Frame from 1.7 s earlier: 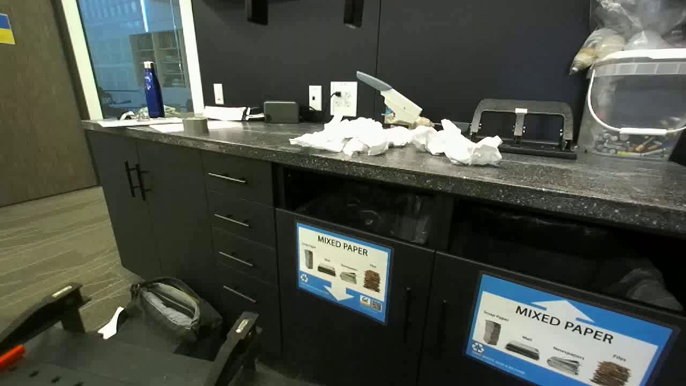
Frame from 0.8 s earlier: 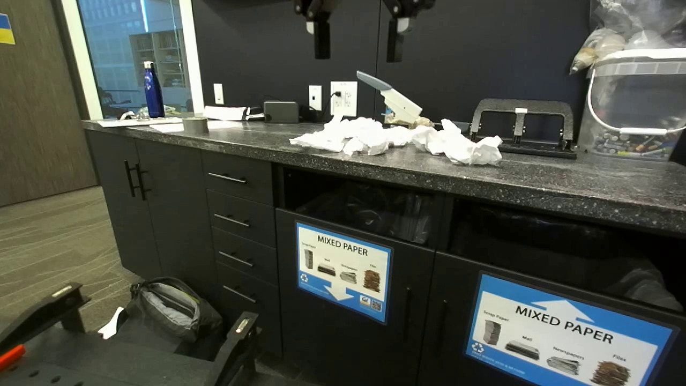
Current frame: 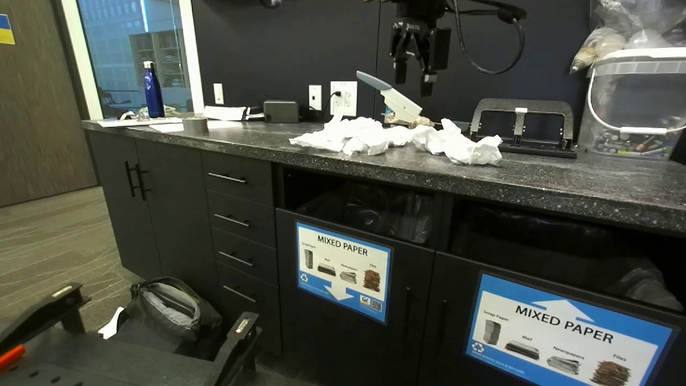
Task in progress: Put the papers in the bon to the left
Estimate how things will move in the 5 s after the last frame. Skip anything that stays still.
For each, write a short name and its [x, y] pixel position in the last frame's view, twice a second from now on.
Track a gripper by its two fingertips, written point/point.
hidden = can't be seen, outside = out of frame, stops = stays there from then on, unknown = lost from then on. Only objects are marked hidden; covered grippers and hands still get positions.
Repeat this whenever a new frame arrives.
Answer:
crumpled white paper: [472, 149] [472, 149] [472, 149] [472, 149] [469, 150] [465, 151] [453, 159] [421, 194] [373, 236] [328, 246] [339, 222]
gripper: [425, 96]/[401, 85] [463, 121]/[449, 110] [480, 138]/[470, 128] [476, 147]/[466, 139] [462, 164]/[453, 157] [461, 167]/[455, 164] [468, 175]/[460, 175] [430, 207]/[421, 206] [393, 262]/[382, 261] [340, 253]/[331, 253] [345, 224]/[337, 222]

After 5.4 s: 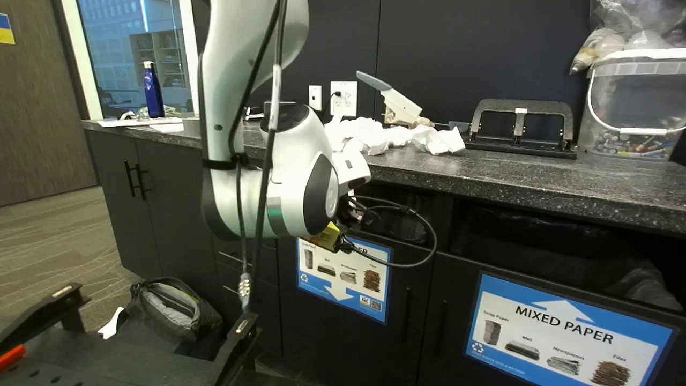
gripper: [346, 228]/[340, 225] [363, 218]/[357, 216] [375, 223]/[363, 218] [387, 226]/[359, 218] [398, 216]/[366, 210] [381, 216]/[344, 212] [393, 148]/[352, 150] [427, 86]/[387, 94] [453, 111]/[417, 118] [462, 128]/[429, 136] [467, 148]/[439, 153]

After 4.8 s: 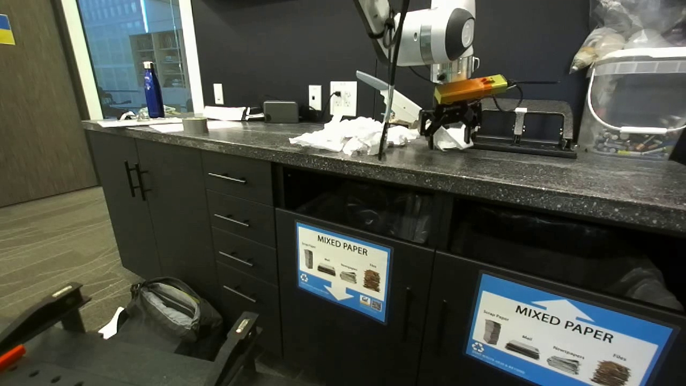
large crumpled white paper: [447, 136] [448, 136] [449, 136] [449, 135] [448, 135] [446, 135] [450, 139] [455, 143] [460, 147] [444, 154] [403, 169]
gripper: [466, 142]/[433, 149] [463, 148]/[446, 151] [466, 145]/[442, 150] [469, 138]/[438, 145] [465, 140]/[435, 148] [456, 147]/[441, 151] [460, 148]/[458, 149] [481, 155]/[479, 156] [483, 161]/[481, 161] [463, 170]/[460, 170] [435, 191]/[433, 190]

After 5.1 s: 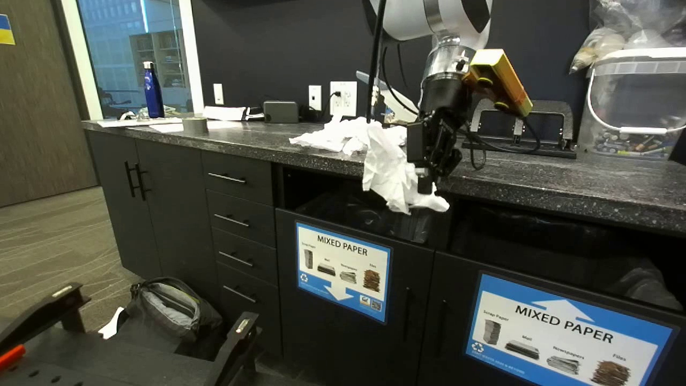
large crumpled white paper: [398, 172] [326, 228] [284, 248] [294, 240] [346, 219] [377, 211] [389, 217] [398, 227] hidden hidden hidden
gripper: [429, 197]/[427, 195] [357, 261]/[354, 260] [285, 295]/[281, 294] [288, 256]/[285, 256] [346, 227]/[343, 227] [373, 228]/[370, 227] [388, 229]/[367, 222] [398, 225]/[366, 218] [363, 236]/[321, 228] [321, 254]/[272, 248] [317, 271]/[268, 266]

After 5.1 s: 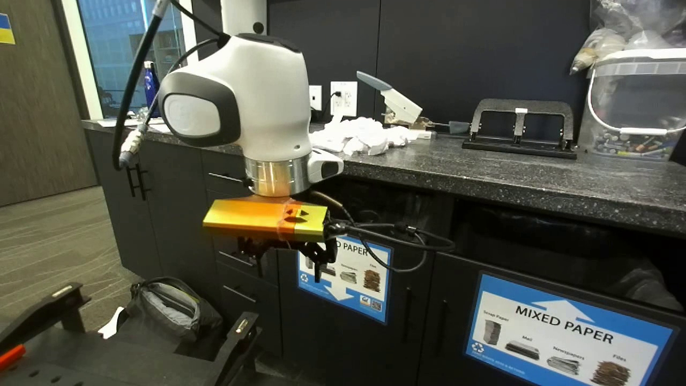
gripper: [316, 275]/[266, 271] [327, 292]/[276, 299] [372, 221]/[327, 229] [389, 141]/[349, 139] [378, 91]/[343, 86] [396, 109]/[362, 111] [397, 117]/[364, 116] [390, 127]/[359, 122] [396, 145]/[367, 139] [398, 152]/[368, 148] [406, 141]/[376, 141]

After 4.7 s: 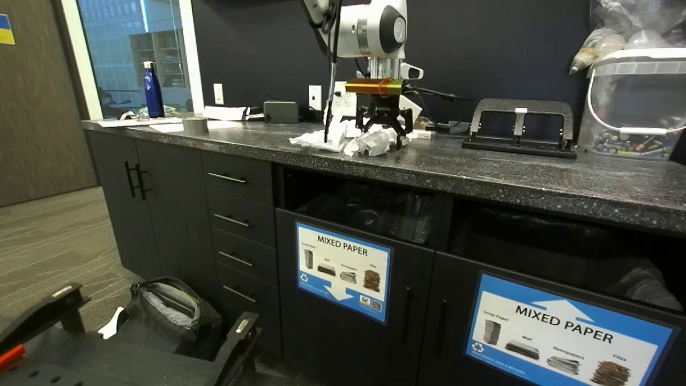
small crumpled white paper: [368, 143] [365, 144] [362, 145] [361, 145] [361, 145] [363, 145] [366, 145] [373, 146] [379, 156] [355, 193] [327, 228]
gripper: [399, 149]/[369, 145] [410, 141]/[379, 143] [393, 133]/[361, 134] [390, 125]/[356, 126] [369, 129]/[334, 126] [374, 139]/[340, 135] [377, 148]/[346, 145] [378, 153]/[365, 152] [388, 161]/[381, 162] [360, 204]/[352, 204] [324, 236]/[317, 235]

